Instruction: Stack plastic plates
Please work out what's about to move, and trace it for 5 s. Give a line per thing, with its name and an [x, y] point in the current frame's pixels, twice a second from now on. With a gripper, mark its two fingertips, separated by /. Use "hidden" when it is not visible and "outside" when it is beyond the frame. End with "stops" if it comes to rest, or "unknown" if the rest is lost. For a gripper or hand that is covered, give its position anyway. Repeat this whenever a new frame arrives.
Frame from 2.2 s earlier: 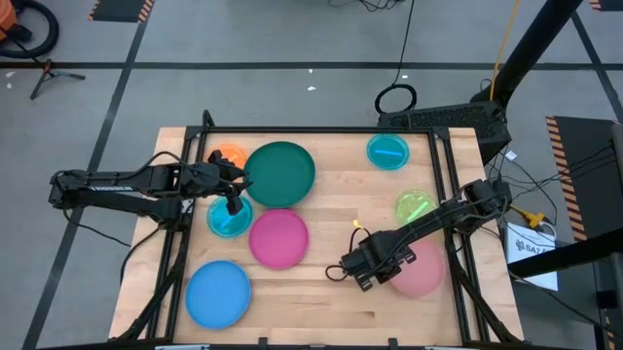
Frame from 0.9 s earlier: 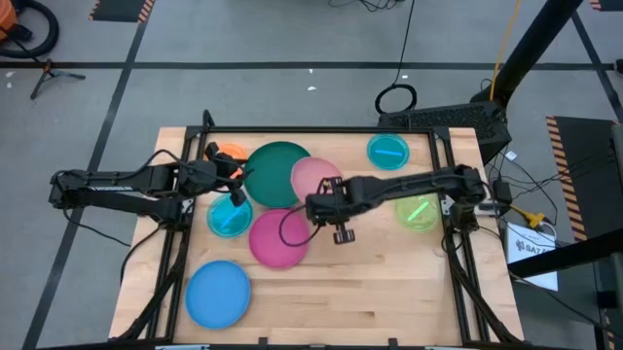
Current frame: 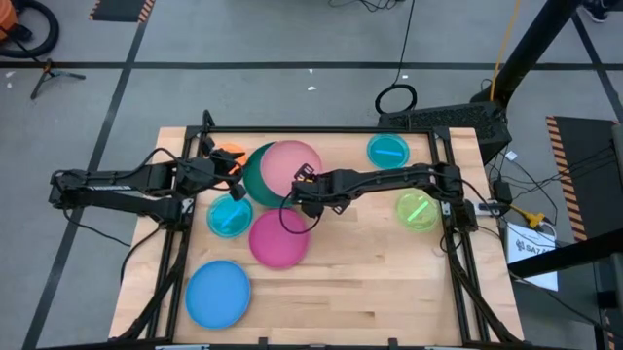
robot's left gripper: [245, 153]/[250, 161] [245, 153]/[250, 162] [245, 153]/[250, 162] [247, 162]/[252, 171] [247, 177]/[251, 185] [254, 208]/[259, 216] [252, 231]/[258, 236] [250, 226]/[257, 230] [249, 223]/[257, 227] [249, 225]/[256, 229] [256, 230]/[263, 235]
robot's right gripper: [316, 185]/[316, 185] [317, 186]/[315, 185] [315, 185]/[311, 179] [342, 185]/[342, 180] [334, 209]/[334, 205] [341, 211]/[341, 207] [352, 192]/[353, 188] [370, 191]/[372, 187] stops

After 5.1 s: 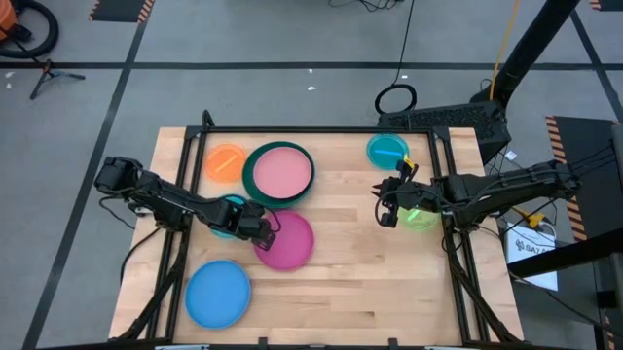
magenta plate: [283, 239] [283, 244] [285, 250] [287, 230] [283, 181] [278, 164] [280, 167] stops
robot's left gripper: [257, 231]/[263, 235] [258, 232]/[261, 234] [261, 235]/[262, 235] [269, 203]/[269, 203] [262, 158]/[262, 158] [256, 139]/[257, 140] [261, 143]/[262, 144] [262, 145]/[264, 146] [274, 160]/[275, 161] [290, 176]/[291, 178] [291, 158]/[291, 160]

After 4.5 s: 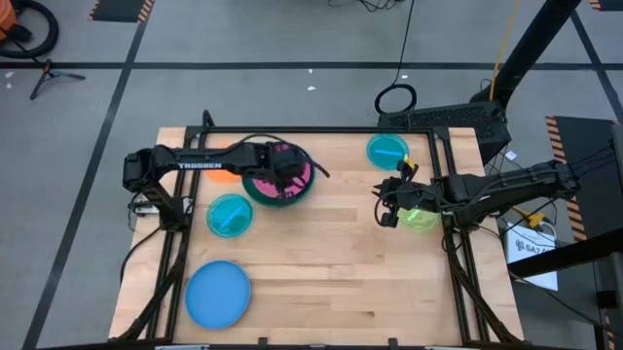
robot's left gripper: [290, 176]/[291, 178] [291, 158]/[291, 160] [283, 161]/[285, 163] [285, 164]/[286, 166] [285, 167]/[286, 169] [285, 179]/[286, 180] [285, 179]/[286, 181] [274, 212]/[274, 214] [256, 246]/[256, 248] [234, 256]/[234, 258] [227, 258]/[227, 260]

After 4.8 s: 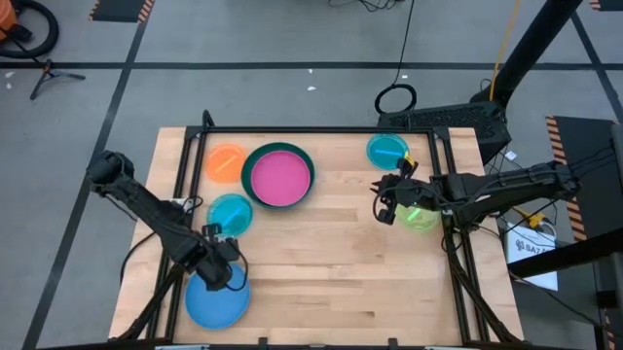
blue plate: [217, 295] [217, 295] [217, 295] [218, 295] [221, 295] [232, 296] [249, 286] [268, 259] [277, 194] [274, 169] [276, 170]
robot's left gripper: [227, 257]/[227, 260] [226, 256]/[226, 261] [225, 252]/[226, 262] [229, 256]/[230, 266] [231, 259]/[231, 267] [233, 264]/[233, 265] [250, 257]/[250, 258] [264, 226]/[264, 227] [260, 168]/[261, 169] [253, 148]/[253, 148] [258, 148]/[260, 149]

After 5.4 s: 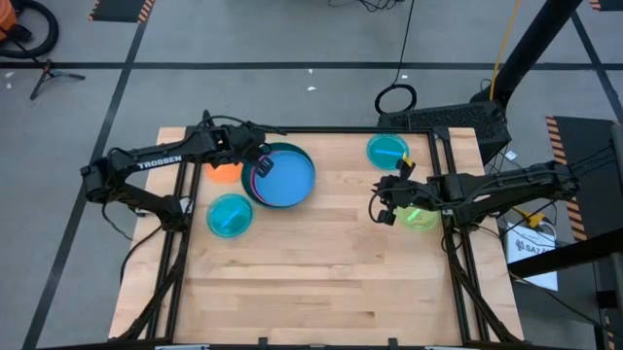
robot's left gripper: [259, 148]/[261, 149] [273, 159]/[274, 161] [278, 171]/[279, 174] [285, 185]/[286, 188] [281, 194]/[282, 197] [265, 181]/[266, 184] [248, 170]/[250, 173] stops
robot's right gripper: [371, 189]/[373, 186] [371, 189]/[373, 186] [371, 189]/[373, 186] [371, 189]/[373, 186] [351, 189]/[353, 185] [354, 203]/[356, 200] [389, 222]/[391, 219] [394, 219]/[397, 217] [396, 218]/[397, 217] [390, 217]/[396, 213] [396, 217]/[403, 213]

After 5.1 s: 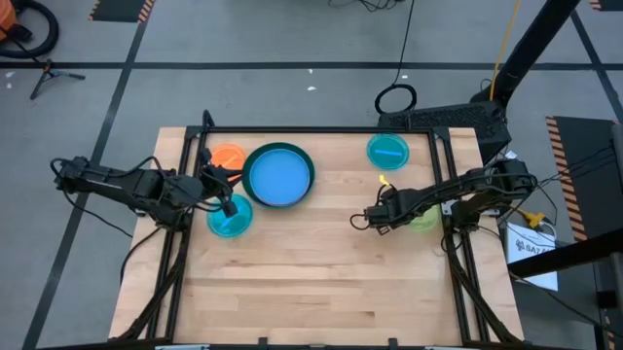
small translucent lime plate: [419, 211] [417, 209] [401, 201] [354, 188] [324, 177] [316, 174] [305, 177] [294, 180] [289, 180] [285, 179] [280, 179]
robot's right gripper: [396, 217]/[402, 213] [394, 216]/[396, 216] [384, 214]/[384, 214] [347, 202]/[347, 202] [324, 197]/[324, 197] [316, 195]/[316, 195] [302, 199]/[302, 199] [300, 201]/[300, 200] [300, 198]/[300, 192] [309, 199]/[309, 192] [321, 190]/[322, 183]

